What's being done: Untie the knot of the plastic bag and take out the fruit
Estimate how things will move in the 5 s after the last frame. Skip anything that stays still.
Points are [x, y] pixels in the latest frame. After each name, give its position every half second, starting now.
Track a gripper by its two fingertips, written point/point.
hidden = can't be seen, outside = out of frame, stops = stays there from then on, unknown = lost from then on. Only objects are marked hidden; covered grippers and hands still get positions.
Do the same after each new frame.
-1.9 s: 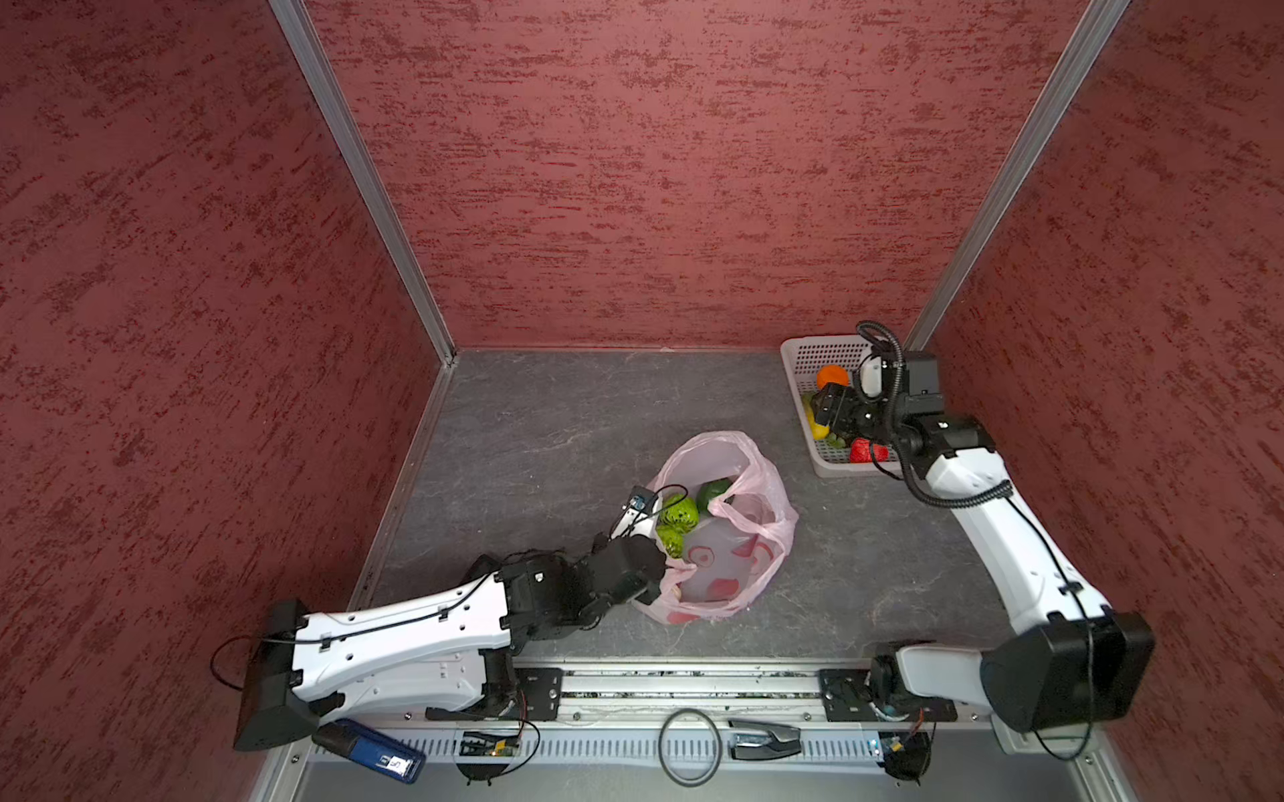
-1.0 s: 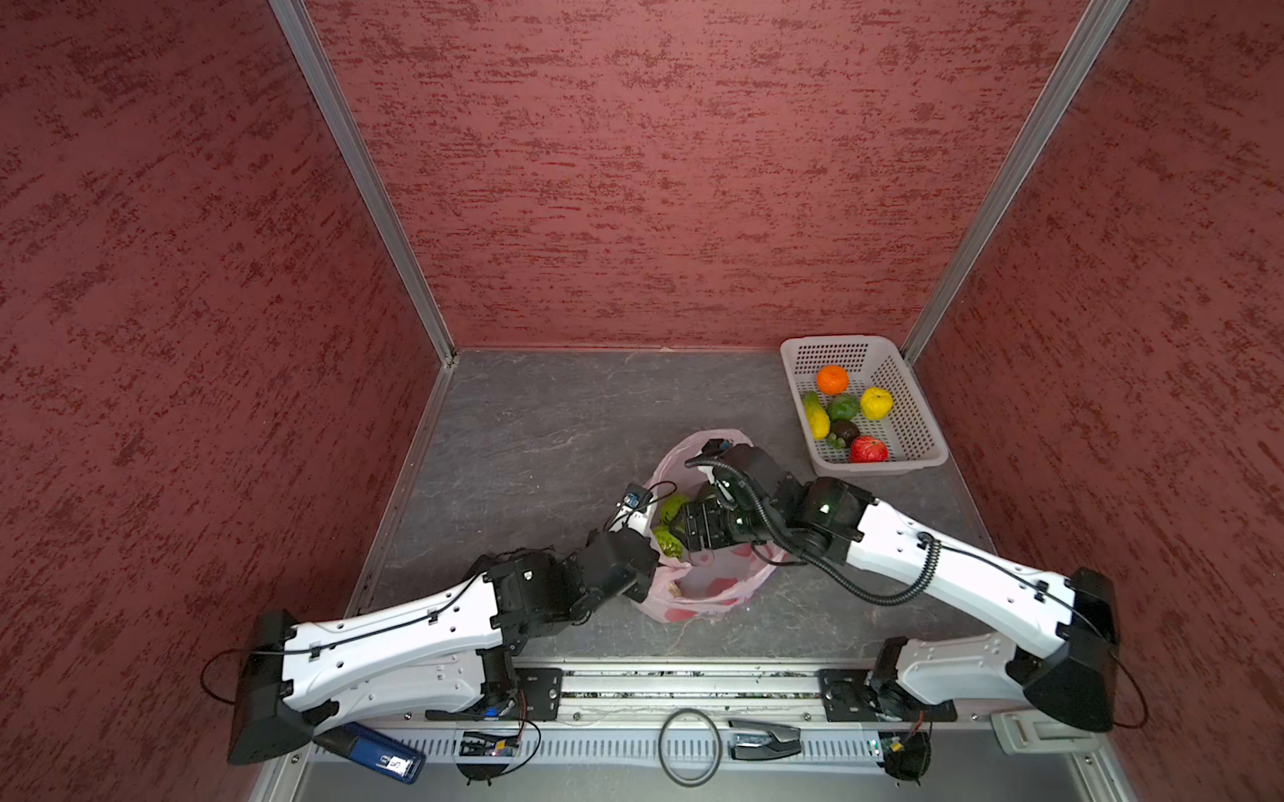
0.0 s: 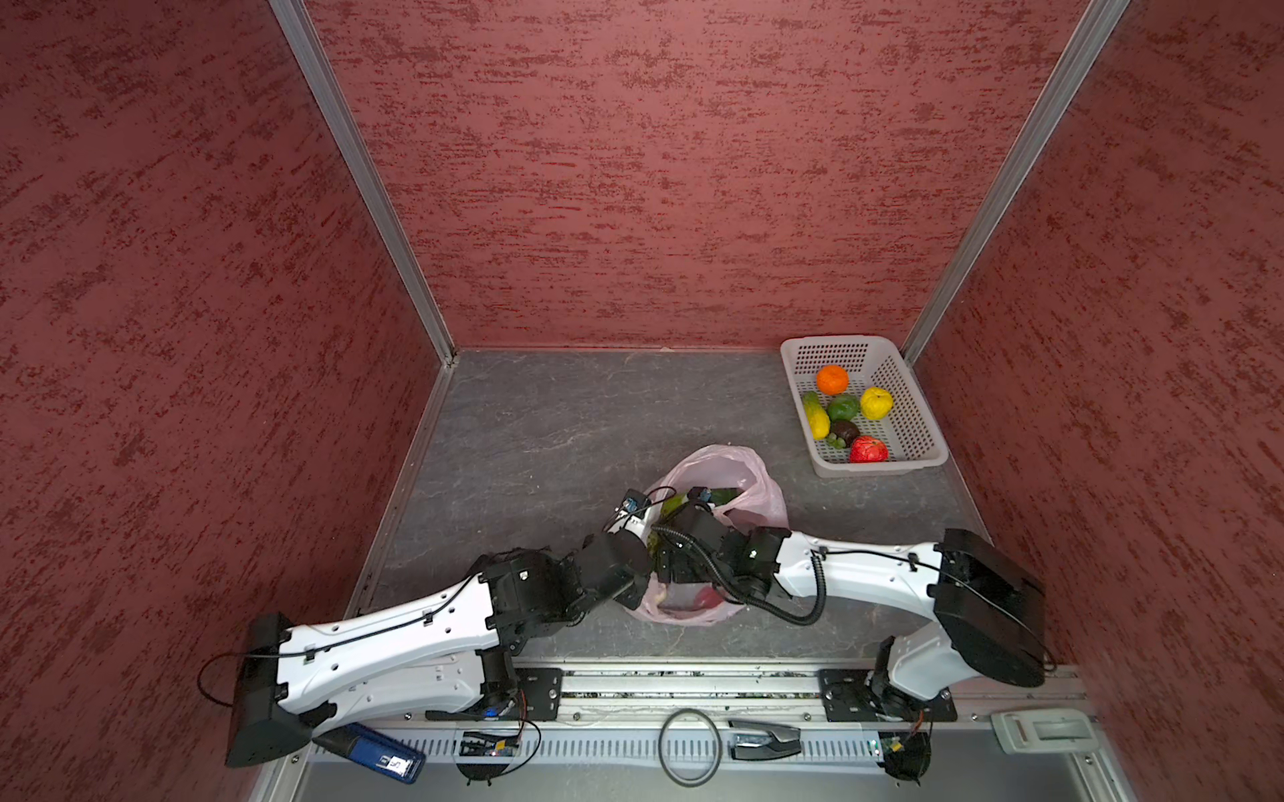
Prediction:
light green round fruit: [666, 543] [660, 548] [660, 549] [660, 549] [664, 543] [670, 533] [711, 486] [810, 407] [857, 408] [881, 427] [881, 429]
robot's right gripper: [656, 558]/[698, 555] [652, 528]/[694, 535] [638, 536]/[680, 543] [640, 537]/[673, 542] [646, 538]/[681, 542] [653, 530]/[689, 532] [677, 476]/[714, 481] [796, 394]/[832, 411] [858, 392]/[891, 412] [879, 412]/[913, 434] [876, 410]/[917, 435]

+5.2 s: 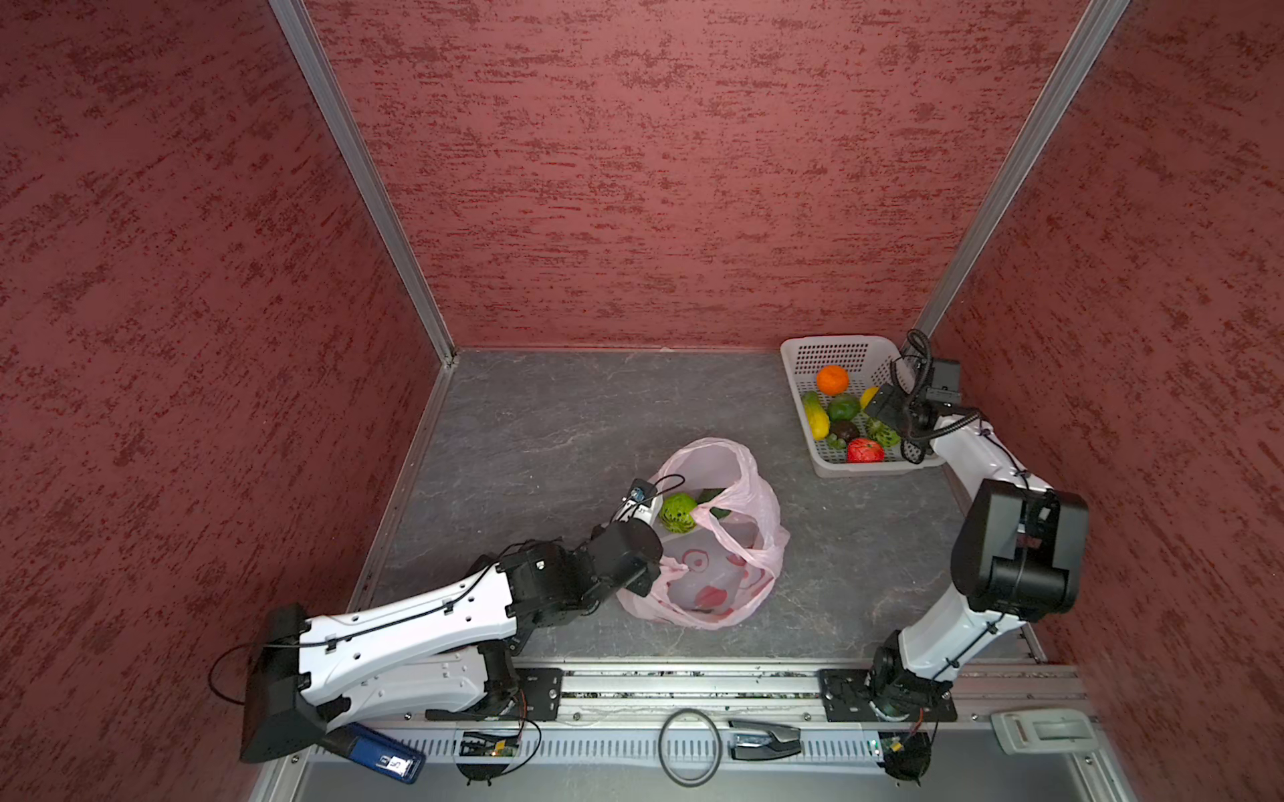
bumpy green fruit with dark spots: [680, 513] [680, 513] [680, 514] [679, 515] [678, 520] hidden hidden hidden [678, 509] [671, 507] [679, 479]
robot's right gripper: [877, 404]/[918, 429] [809, 400]/[853, 417] [705, 466]/[745, 472] [669, 526]/[709, 531] [666, 541]/[708, 545] [663, 516]/[704, 531] [665, 505]/[700, 523] [669, 502]/[693, 516] [664, 502]/[689, 513] [654, 512]/[683, 518] [663, 483]/[694, 490]

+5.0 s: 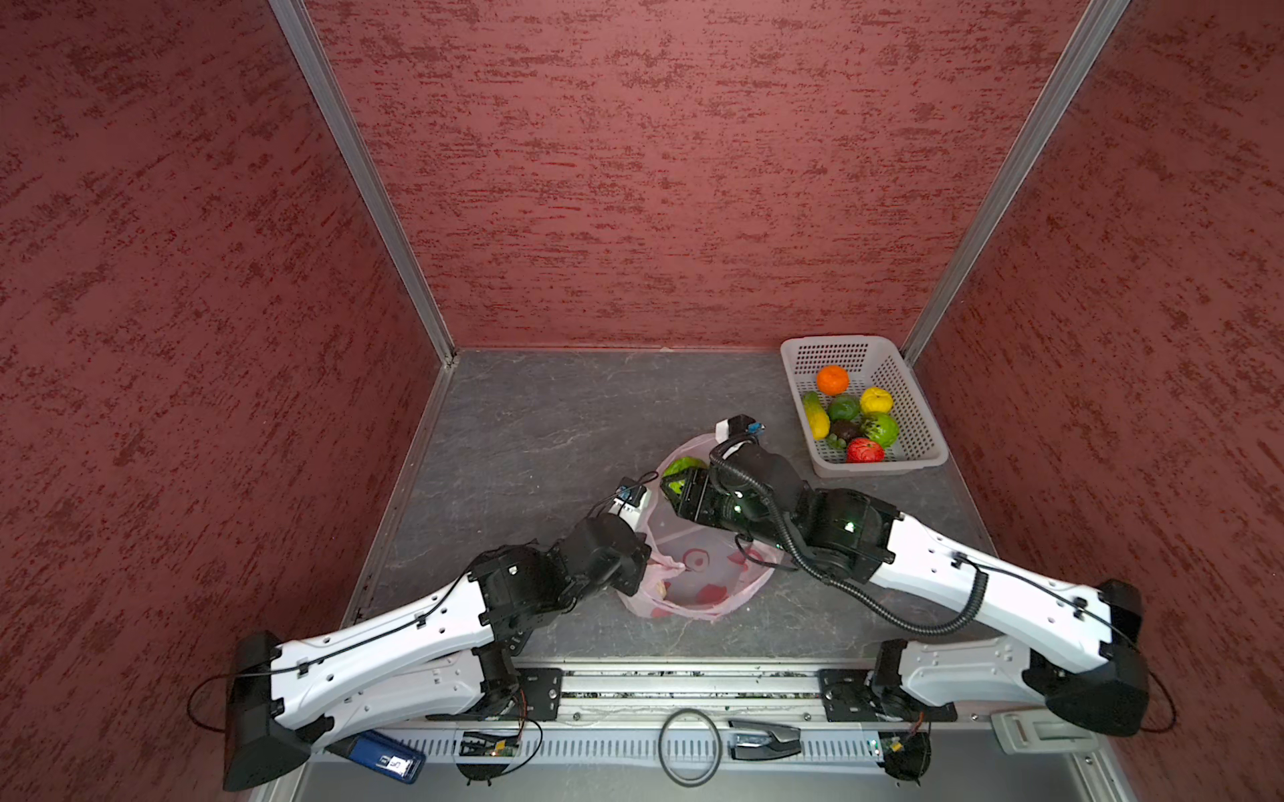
bumpy green fruit with dark spots: [680, 477] [780, 424] [829, 402] [829, 386] [815, 380] stops
robot's left gripper: [644, 538]/[645, 538] [645, 540]/[646, 540] [646, 540]/[647, 540] [650, 541]/[650, 542] [655, 540]/[655, 541] [656, 540]/[657, 540] [656, 539]/[657, 539] [660, 536]/[661, 536] [663, 530]/[664, 530] [672, 534]/[673, 534] [681, 551]/[681, 551]
robot's right gripper: [665, 481]/[695, 488] [769, 410]/[796, 426] [826, 390]/[851, 408] [827, 372]/[849, 388] [822, 360]/[849, 379] [823, 367]/[854, 389] [782, 383]/[817, 399] [693, 479]/[728, 485] [685, 538]/[721, 544] [680, 525]/[717, 535] [699, 493]/[733, 512]

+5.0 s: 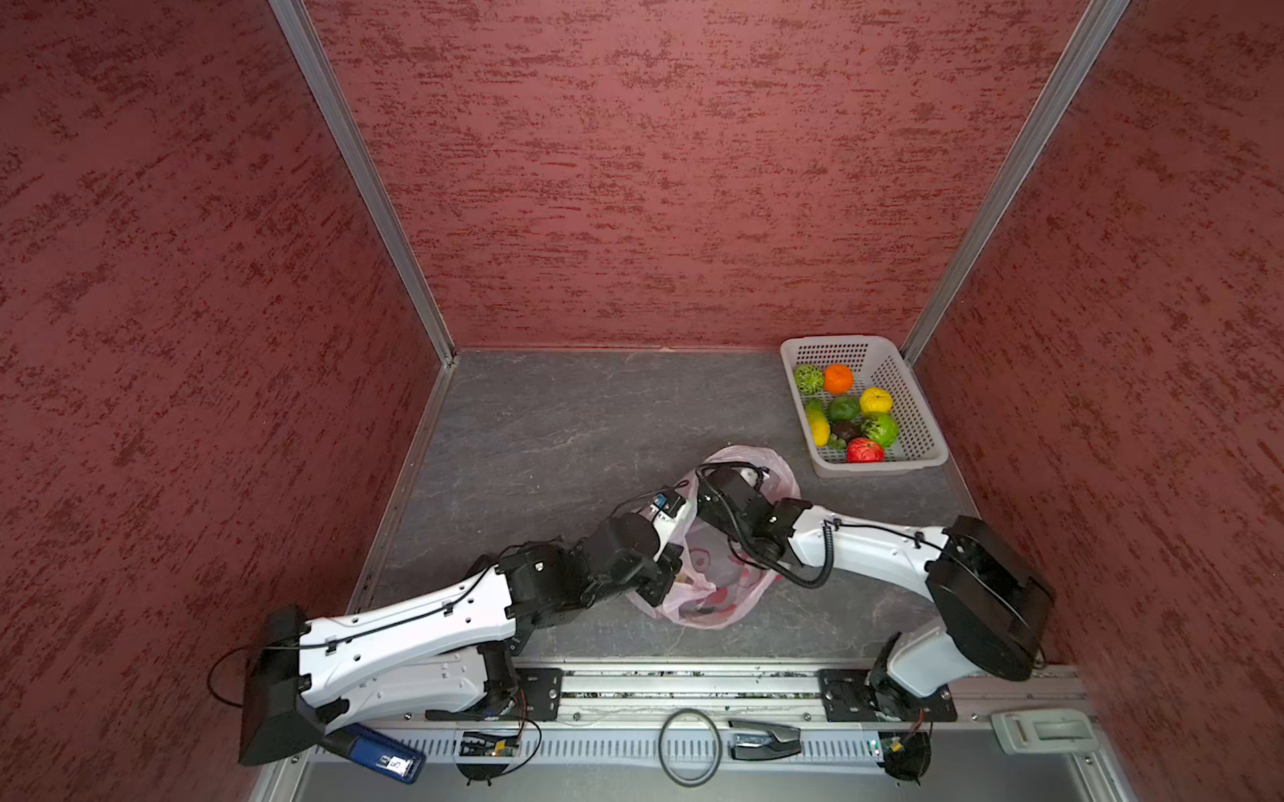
robot's left gripper: [681, 551]/[681, 551] [683, 554]/[684, 555] [685, 557]/[685, 558] [679, 552]/[680, 553] [673, 561]/[674, 562] [673, 569]/[674, 570] stops
robot's right gripper: [699, 493]/[733, 512] [708, 485]/[739, 505] [709, 487]/[732, 502] [684, 486]/[706, 498] [698, 511]/[723, 524] [698, 504]/[730, 521] [702, 495]/[726, 507] [696, 487]/[718, 499] [703, 523]/[732, 534] [702, 527]/[738, 537] [703, 526]/[728, 532]

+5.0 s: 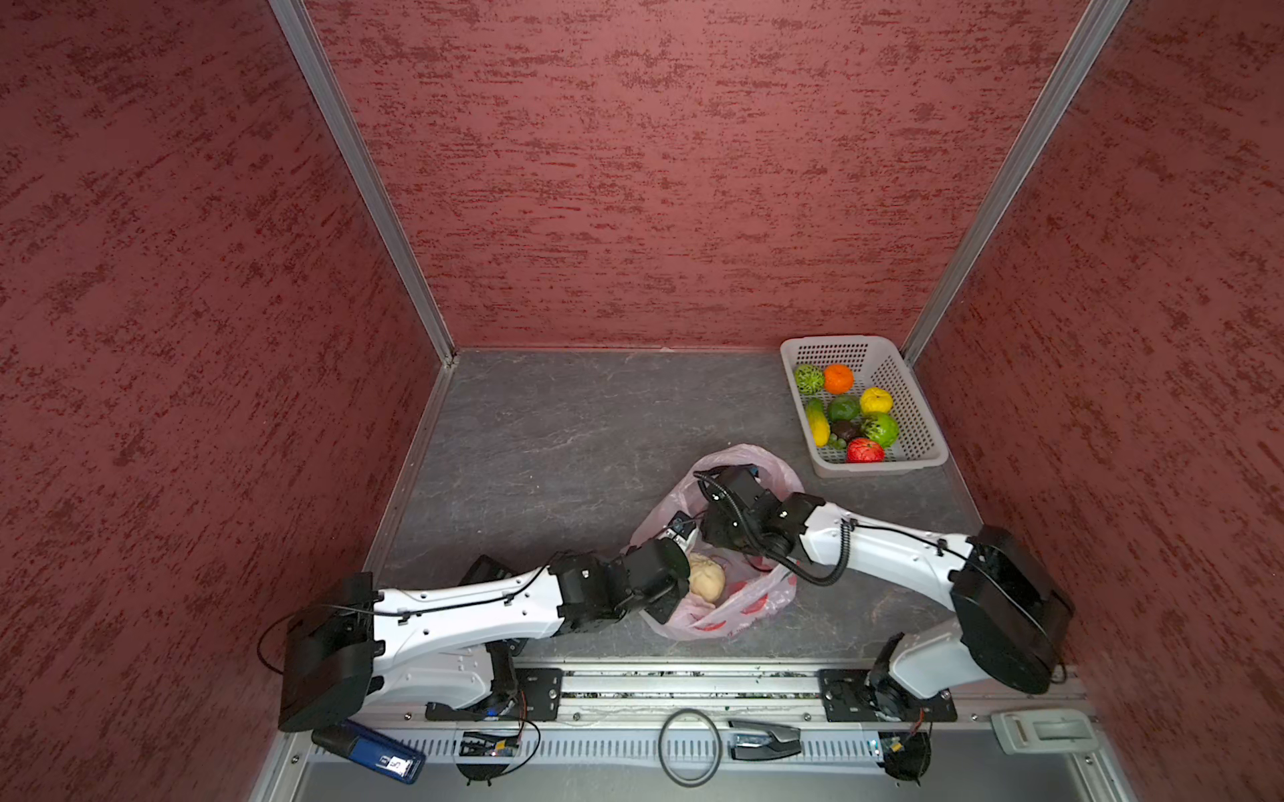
dark green avocado: hidden [712, 537] [700, 527] [728, 459] [820, 412] [840, 390] stops
robot's left gripper: [675, 573]/[676, 574] [671, 563]/[672, 564] [660, 555]/[661, 555] [653, 544]/[654, 545] [648, 533]/[648, 534] [647, 526]/[647, 526] [650, 525]/[651, 525] [648, 532]/[649, 532] [648, 542]/[649, 542] [650, 546]/[651, 546] [648, 552]/[649, 553]
robot's right gripper: [703, 526]/[728, 532] [694, 540]/[718, 545] [685, 530]/[708, 531] [714, 459]/[737, 465] [816, 393]/[838, 409] [832, 383]/[851, 398] [831, 368]/[860, 390] [810, 370]/[843, 389] [739, 464]/[773, 470] [682, 555]/[722, 548] [684, 581]/[725, 572]

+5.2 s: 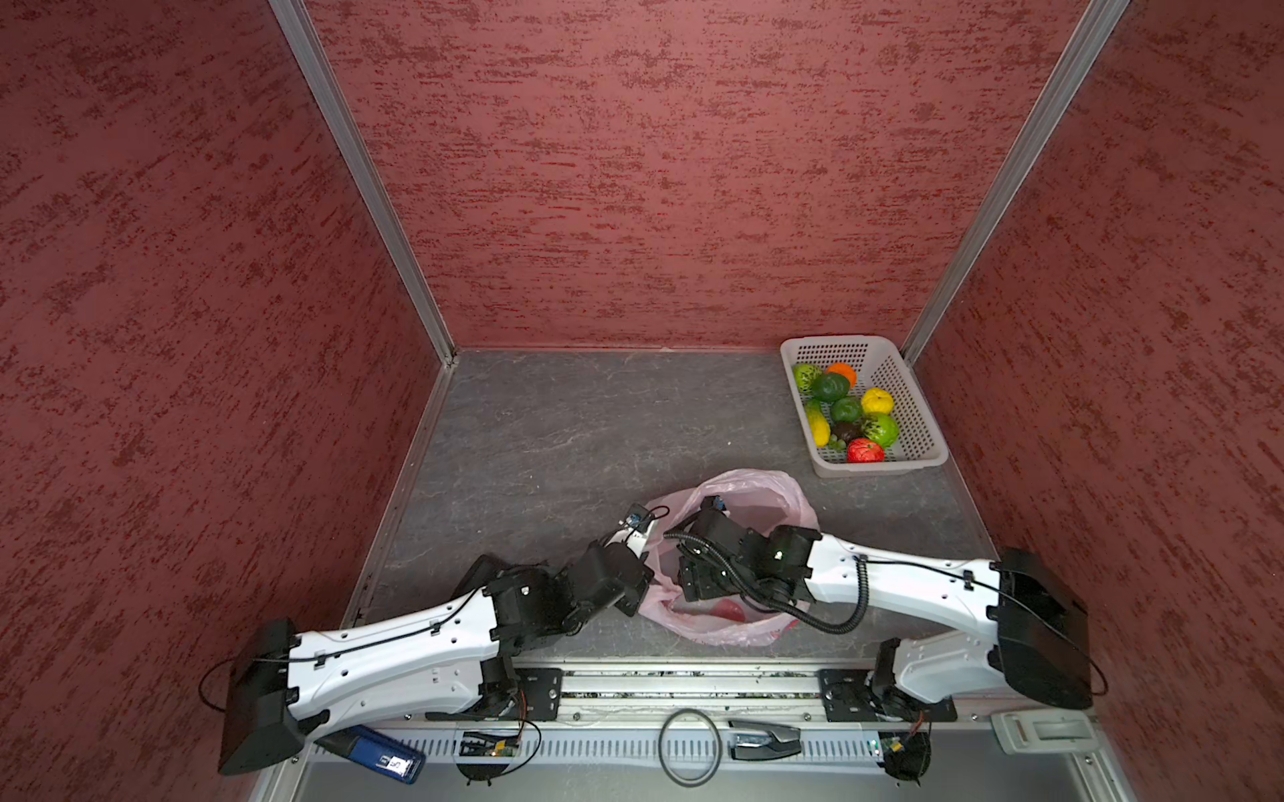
pink plastic bag: [728, 557] [727, 556] [726, 556] [726, 554] [723, 555] [716, 548] [708, 539] [699, 529] [695, 523] [689, 498] [686, 463]
beige pear: hidden hidden hidden [695, 545] [698, 504] [758, 462] [834, 421] [840, 409] [822, 408] stops
robot's left gripper: [646, 555]/[647, 556] [645, 556]/[646, 557] [645, 557]/[646, 557] [642, 553]/[643, 553] [642, 545]/[643, 545] [638, 541]/[639, 541] [625, 521]/[626, 522] [618, 520]/[619, 520] [614, 520]/[614, 520] [606, 498]/[607, 498] [619, 454]/[620, 454]
robot's right gripper: [680, 580]/[721, 570] [679, 579]/[717, 570] [685, 570]/[712, 565] [679, 548]/[706, 544] [682, 510]/[711, 507] [793, 430]/[818, 441] [844, 405]/[866, 420] [844, 399]/[864, 414] [840, 393]/[869, 413] [834, 409]/[865, 429] [818, 470]/[849, 489]

